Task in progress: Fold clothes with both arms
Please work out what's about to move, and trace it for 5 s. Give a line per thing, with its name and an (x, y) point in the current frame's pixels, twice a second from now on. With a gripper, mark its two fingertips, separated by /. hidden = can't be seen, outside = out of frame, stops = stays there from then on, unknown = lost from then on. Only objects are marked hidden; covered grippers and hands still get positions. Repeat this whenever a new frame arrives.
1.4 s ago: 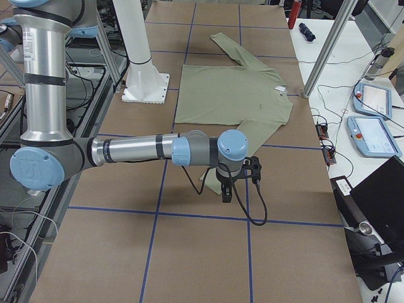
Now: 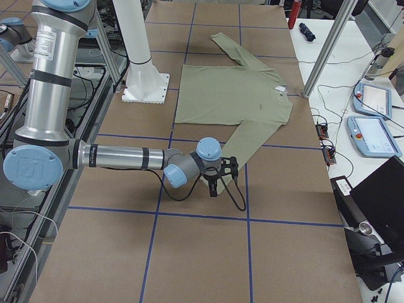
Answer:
olive green long-sleeve shirt: (235, 100) (235, 100) (235, 100) (235, 100) (235, 100) (235, 99) (235, 99) (235, 97) (235, 94) (233, 92) (232, 91)
robot's right gripper: (213, 174)/(214, 193) (213, 174)/(214, 191) (215, 176)/(216, 193) (212, 176)/(213, 193) (211, 179)/(212, 190) (212, 183)/(212, 184) (218, 170)/(218, 170) (241, 136)/(241, 136) (259, 99)/(259, 100) (263, 58)/(263, 58) (243, 49)/(243, 49)

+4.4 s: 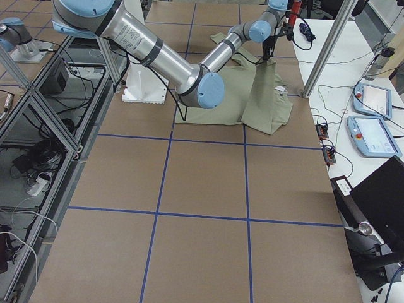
robot's left gripper: outside outside outside outside outside outside/(232, 1) (228, 8)/(228, 13) (222, 20)/(224, 25) (216, 30)/(219, 35) stops
robot's right gripper: (265, 61)/(265, 62) (244, 48)/(244, 48) (238, 54)/(238, 55) (235, 50)/(235, 52) (235, 43)/(238, 52) (239, 51)/(241, 62) (246, 67)/(247, 78) (249, 87)/(251, 99) (245, 107)/(248, 120) stops

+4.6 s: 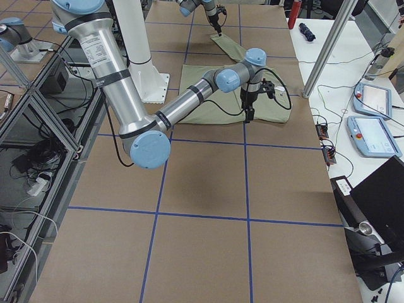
robot's left gripper: (216, 31)/(220, 37) (216, 33)/(220, 37) (217, 33)/(220, 38) (216, 34)/(219, 38) (216, 36)/(218, 38) (217, 37)/(217, 37) (216, 36)/(216, 36) (234, 38)/(234, 38) (259, 40)/(259, 40) (256, 56)/(256, 56) (240, 80)/(240, 80)
robot's right gripper: (243, 109)/(247, 122) (243, 108)/(247, 121) (243, 108)/(246, 121) (243, 107)/(246, 121) (243, 107)/(246, 121) (243, 108)/(246, 121) (242, 111)/(245, 125) (231, 123)/(233, 137) (226, 129)/(227, 144) (226, 131)/(227, 146) (227, 133)/(227, 148)

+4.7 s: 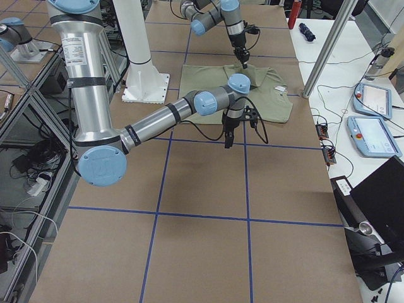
robot's left gripper: (245, 69)/(246, 69) (240, 85)/(240, 85) (229, 98)/(231, 99) (225, 97)/(231, 101) (225, 82)/(229, 87) (219, 60)/(220, 67) (215, 49)/(214, 55) stops
robot's right gripper: (226, 132)/(227, 147) (227, 134)/(227, 149) (229, 133)/(229, 148) (230, 130)/(231, 145) (228, 123)/(227, 137) (209, 113)/(206, 126) (190, 109)/(187, 120) (183, 113)/(180, 124) (179, 115)/(177, 126) (178, 117)/(175, 126) (176, 119)/(175, 124)

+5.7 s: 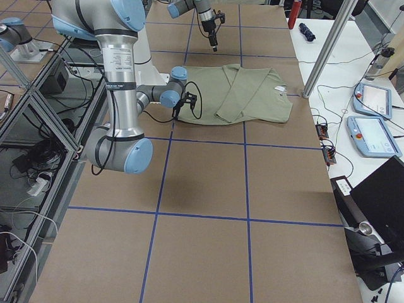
robot's left gripper: (216, 46)/(216, 52) (206, 52)/(207, 58) (189, 60)/(191, 66) (189, 62)/(191, 69) (188, 64)/(190, 70) (185, 65)/(187, 71) (185, 66)/(186, 71) (185, 68)/(186, 70) (185, 68)/(185, 68) (185, 66)/(186, 70) (184, 63)/(186, 70)
robot's right gripper: (176, 118)/(176, 119) (178, 111)/(178, 111) (181, 104)/(181, 105) stops

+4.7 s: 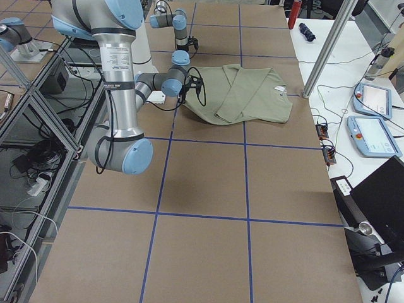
olive green long-sleeve shirt: (234, 94) (234, 94) (234, 94) (233, 93) (232, 91) (224, 90) (213, 88) (219, 88) (225, 88) (231, 88) (231, 88)
robot's left gripper: (184, 63)/(186, 70) (184, 63)/(186, 70) (184, 66)/(185, 70) (184, 68)/(184, 69) (182, 62)/(182, 62) (174, 48)/(174, 48) (163, 44)/(163, 44) (177, 41)/(177, 41) (205, 42)/(205, 42) (227, 42)/(227, 43) (238, 51)/(238, 52)
robot's right gripper: (184, 102)/(183, 103) (184, 103)/(183, 103) (184, 103)/(183, 103) (184, 103)/(184, 104) (184, 102)/(184, 102) (176, 98)/(175, 99) (161, 92)/(161, 93) (183, 92)/(183, 93) (217, 91)/(217, 91) (238, 94)/(237, 95) (252, 100)/(252, 100)

